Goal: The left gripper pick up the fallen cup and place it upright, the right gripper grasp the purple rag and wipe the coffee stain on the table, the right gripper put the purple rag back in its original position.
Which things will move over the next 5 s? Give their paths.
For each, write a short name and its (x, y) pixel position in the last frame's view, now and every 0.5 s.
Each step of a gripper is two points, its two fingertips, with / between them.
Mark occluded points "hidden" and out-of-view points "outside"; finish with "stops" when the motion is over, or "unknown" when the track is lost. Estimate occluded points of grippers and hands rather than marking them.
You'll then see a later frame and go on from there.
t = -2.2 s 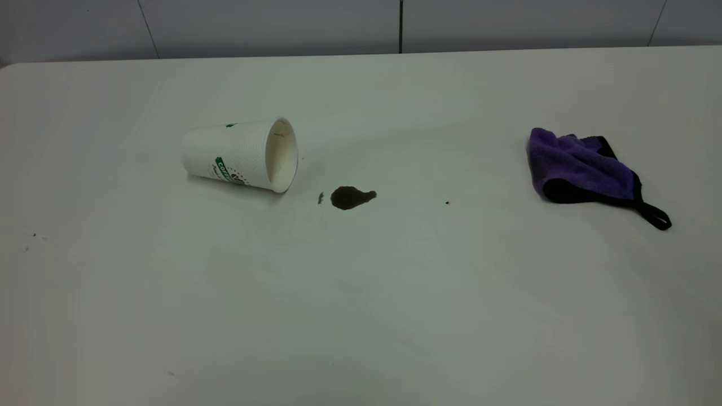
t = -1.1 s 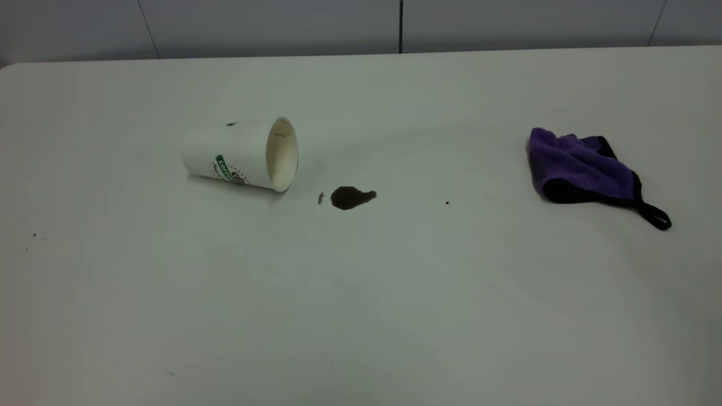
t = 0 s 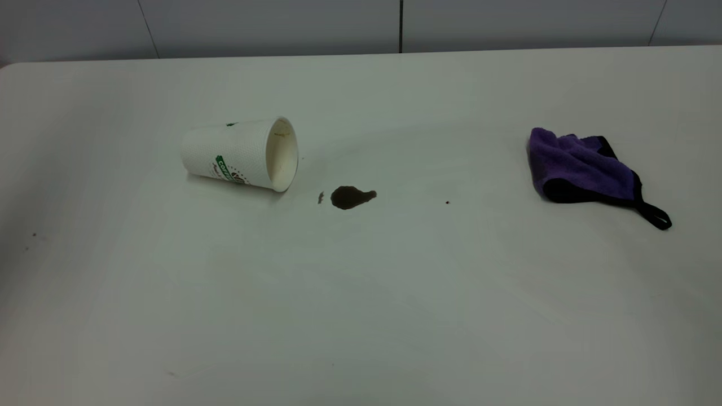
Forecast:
white paper coffee cup: (241, 155) (241, 155) (241, 155) (240, 155) (254, 99) (260, 71) (259, 107) stops
robot's left gripper: outside (167, 39)/(220, 73) (250, 79)/(293, 113) (236, 121)/(270, 156) (248, 66)/(249, 67) (221, 39)/(222, 39) (240, 87)/(248, 88) outside outside outside outside

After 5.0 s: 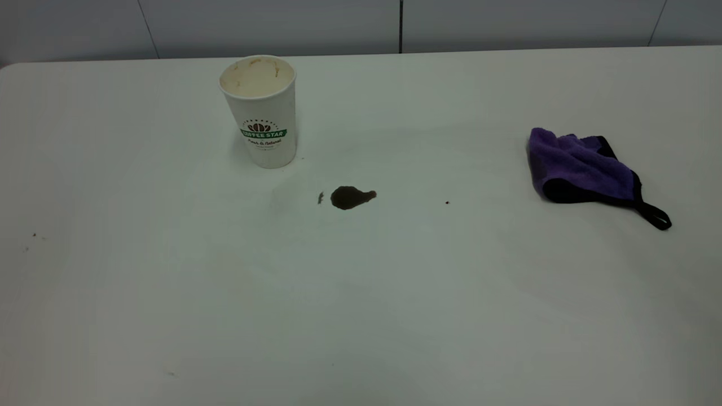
purple rag with black trim: (585, 171) (585, 171) (585, 171) (585, 171) (585, 171) (585, 171) (585, 171) (584, 172) (547, 171) (425, 179) (369, 193)
robot's right gripper: outside outside outside outside outside outside (585, 103)/(642, 86) (541, 152)/(586, 137) (528, 154)/(535, 152) (381, 146)/(387, 144) (337, 182)/(344, 180)

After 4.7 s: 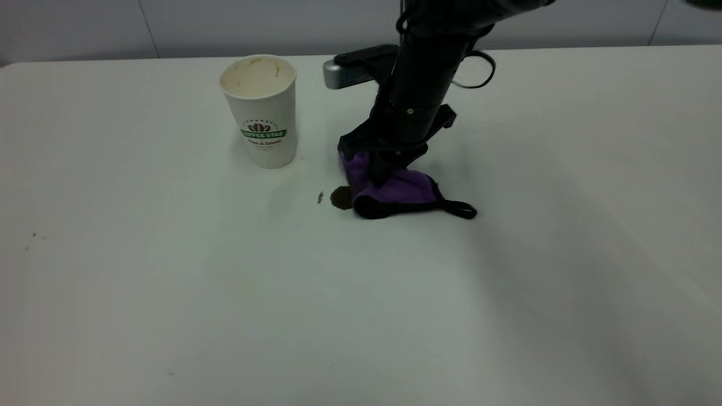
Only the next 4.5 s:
purple rag with black trim: (391, 187) (357, 196) (382, 178) (569, 149) (588, 151) stops
robot's right gripper: (355, 169)/(361, 167) (314, 185)/(321, 183) (354, 163)/(360, 163) (532, 129)/(541, 128) outside outside stops

